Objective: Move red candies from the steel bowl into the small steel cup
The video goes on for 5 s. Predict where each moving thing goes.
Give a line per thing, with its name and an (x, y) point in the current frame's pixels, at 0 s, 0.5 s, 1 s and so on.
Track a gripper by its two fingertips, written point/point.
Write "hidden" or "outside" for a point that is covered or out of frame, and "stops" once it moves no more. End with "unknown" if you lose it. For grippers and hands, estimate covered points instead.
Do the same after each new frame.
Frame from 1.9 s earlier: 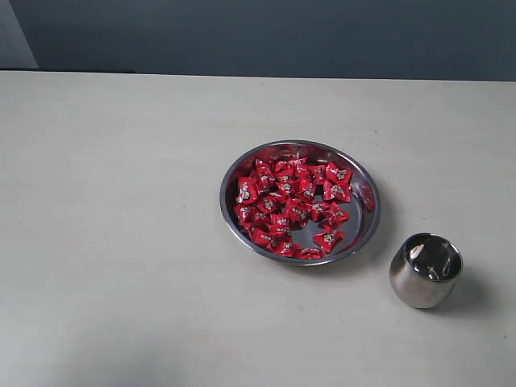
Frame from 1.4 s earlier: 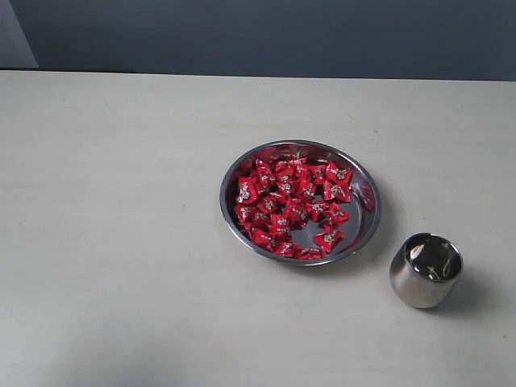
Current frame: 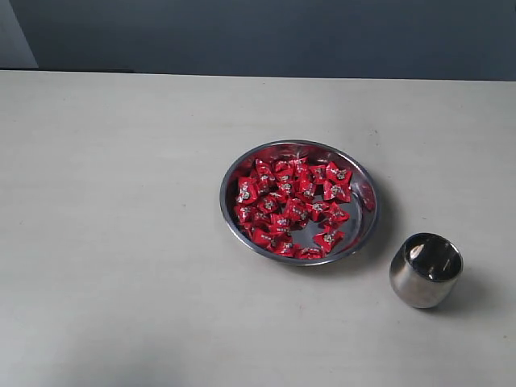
red wrapped candy: (336, 191) (336, 191) (336, 191) (336, 191) (336, 191) (336, 192) (336, 194) hidden hidden hidden (426, 270)
robot's right gripper: outside (463, 79)/(472, 77) (324, 155)/(344, 150) (318, 195)/(341, 189) (321, 192)/(343, 185) (321, 202)/(344, 196) (328, 202)/(337, 200) (330, 171)/(340, 168) (390, 215)/(404, 212) (422, 251)/(435, 248) (421, 247)/(444, 242)

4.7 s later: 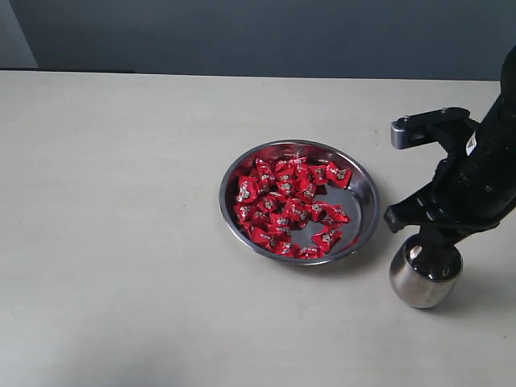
red wrapped candy: (335, 214) (335, 214) (335, 214) (335, 214) (335, 214) (338, 215) (375, 204) (413, 193) (429, 252) (426, 260) (423, 269)
robot's right gripper: (422, 246)/(436, 243) (421, 247)/(445, 241) (354, 190)/(374, 186) (329, 221)/(347, 217) (322, 215)/(339, 211) (331, 216)/(336, 214) (338, 175)/(338, 175) (409, 194)/(409, 194) (432, 247)/(433, 247) (424, 243)/(448, 237) (344, 172)/(364, 168)

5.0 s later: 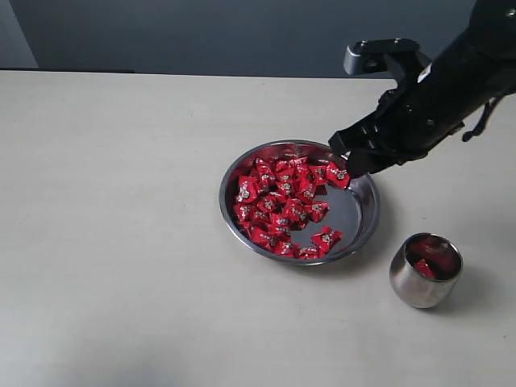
red wrapped candy: (318, 210) (318, 210) (318, 210) (318, 207) (318, 205) (318, 205) (318, 205) (320, 204) (325, 199) (326, 198) hidden
robot's right gripper: (344, 172)/(364, 168) (326, 164)/(342, 158) (321, 176)/(335, 167) (326, 187)/(340, 177) (325, 182)/(338, 171) (314, 191)/(329, 183) (302, 215)/(316, 206) (305, 212)/(319, 203) (306, 212)/(325, 196) (306, 203)/(325, 187) (315, 211)/(333, 195)

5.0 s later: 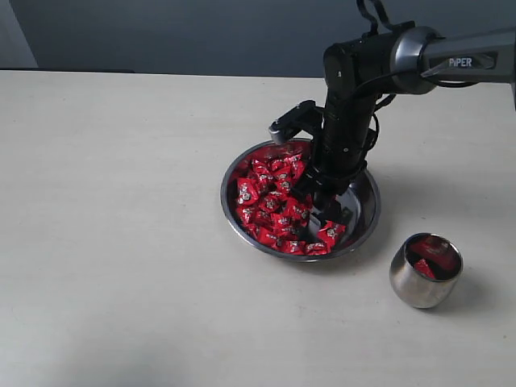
red wrapped candy: hidden hidden hidden hidden (422, 251) (425, 265) (427, 270) stops
robot's right gripper: (315, 211)/(333, 195) (321, 209)/(329, 202) (323, 186)/(332, 180) (384, 206)/(398, 200) (419, 255)/(434, 249) (429, 253)/(455, 244) (375, 214)/(405, 205) (323, 208)/(350, 198) (311, 240)/(335, 229) (317, 225)/(329, 219) (335, 194)/(349, 187)

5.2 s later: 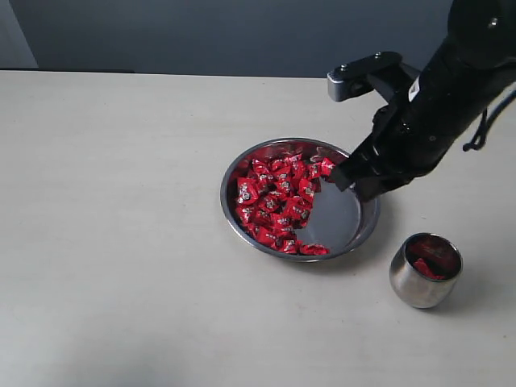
red wrapped candy: (298, 209) (298, 209) (298, 209) (298, 209) (298, 209) (297, 209) (296, 209) (294, 209) (295, 206) (324, 202) (396, 212)
robot's right gripper: (352, 196)/(367, 189) (411, 236)/(429, 228) (433, 237)/(452, 231) (426, 247)/(445, 241) (419, 244)/(447, 236) (322, 181)/(345, 174) (292, 209)/(315, 199) (286, 223)/(307, 214) (294, 214)/(295, 214) (306, 180)/(307, 180) (398, 213)/(399, 213)

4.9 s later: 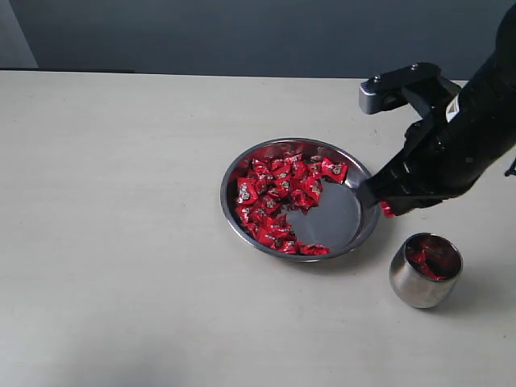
red wrapped candy: (391, 208) (429, 240) (435, 244) (432, 260) (431, 267) stops
red wrapped candy: (311, 189) (311, 189) (311, 189) (311, 189) (311, 189) (311, 189) (310, 193) (312, 187) (316, 171) (339, 171) (413, 225)
robot's right gripper: (388, 207)/(389, 207) (433, 241)/(434, 241) (444, 245)/(448, 244) (420, 230)/(440, 224) (328, 174)/(352, 165) (295, 180)/(316, 175) (296, 193)/(316, 187) (306, 192)/(309, 191) (313, 183)/(314, 182) (343, 177)/(344, 177) (417, 223)/(419, 223)

